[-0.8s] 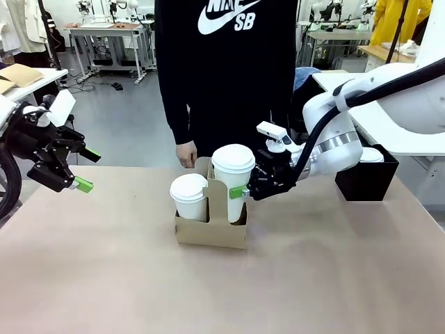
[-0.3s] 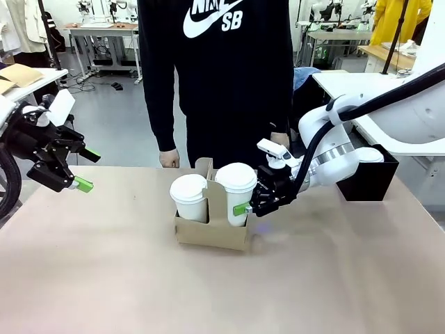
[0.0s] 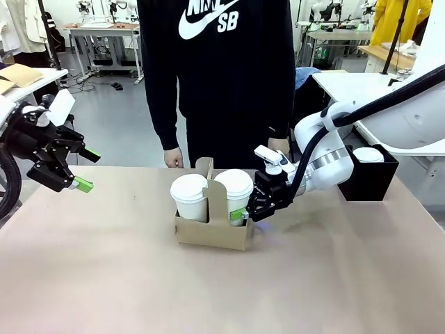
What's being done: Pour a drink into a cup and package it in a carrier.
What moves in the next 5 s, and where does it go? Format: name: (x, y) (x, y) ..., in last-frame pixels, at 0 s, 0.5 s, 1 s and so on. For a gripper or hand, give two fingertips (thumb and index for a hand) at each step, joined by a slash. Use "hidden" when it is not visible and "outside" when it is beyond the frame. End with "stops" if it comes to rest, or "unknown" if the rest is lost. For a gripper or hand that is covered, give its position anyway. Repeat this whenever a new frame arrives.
white lidded paper cup: (234, 200) (233, 205) (234, 204) (235, 204) (235, 204) (235, 204) (235, 204) (235, 204) (238, 200) (266, 142) (330, 94)
white lidded paper cup: (191, 202) (191, 202) (191, 202) (191, 202) (191, 202) (191, 202) (191, 202) (191, 202) (195, 196) (241, 141) (344, 100)
brown cardboard cup carrier: (211, 211) (211, 211) (211, 211) (211, 211) (211, 211) (211, 211) (211, 211) (211, 211) (213, 207) (250, 149) (337, 106)
right gripper: (230, 216)/(227, 197) (234, 221)/(227, 200) (245, 210)/(233, 181) (271, 193)/(259, 171) (326, 194)/(326, 173) (353, 202)/(358, 183) (357, 207)/(362, 188) stops
hand on the left: (181, 167)/(175, 168) (184, 167)/(179, 168) (202, 166)/(197, 169) (204, 164)/(197, 168) (205, 162)/(198, 167) (207, 162)/(199, 167) (223, 150)/(215, 153) (225, 156)/(216, 160) (220, 166)/(211, 170) (264, 111)/(254, 115) (347, 76)/(343, 81)
hand on the right: (272, 154)/(279, 159) (273, 158)/(280, 162) outside (286, 161)/(290, 166) (286, 164)/(288, 168) (286, 165)/(288, 169) (287, 166)/(289, 170) (289, 160)/(289, 165) (280, 141)/(277, 145) (280, 136)/(277, 141) (288, 116)/(285, 121)

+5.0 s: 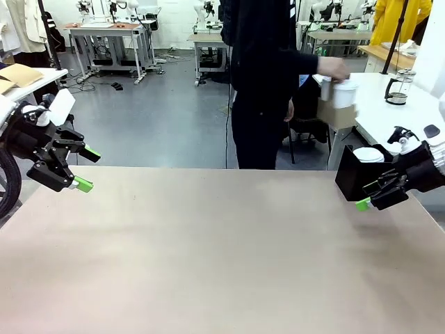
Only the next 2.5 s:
white lidded paper cup: (330, 94) (369, 85) (398, 89) (404, 91) stops
white lidded paper cup: (344, 100) (394, 85) hidden hidden hidden hidden
brown cardboard cup carrier: (337, 106) (379, 88) (406, 91) (411, 92) stops
hand on the left: (347, 76)/(343, 81) (398, 64)/(395, 70) (423, 68)/(424, 71) (421, 73)/(425, 70) (337, 114)/(342, 114) (307, 137)/(313, 139)

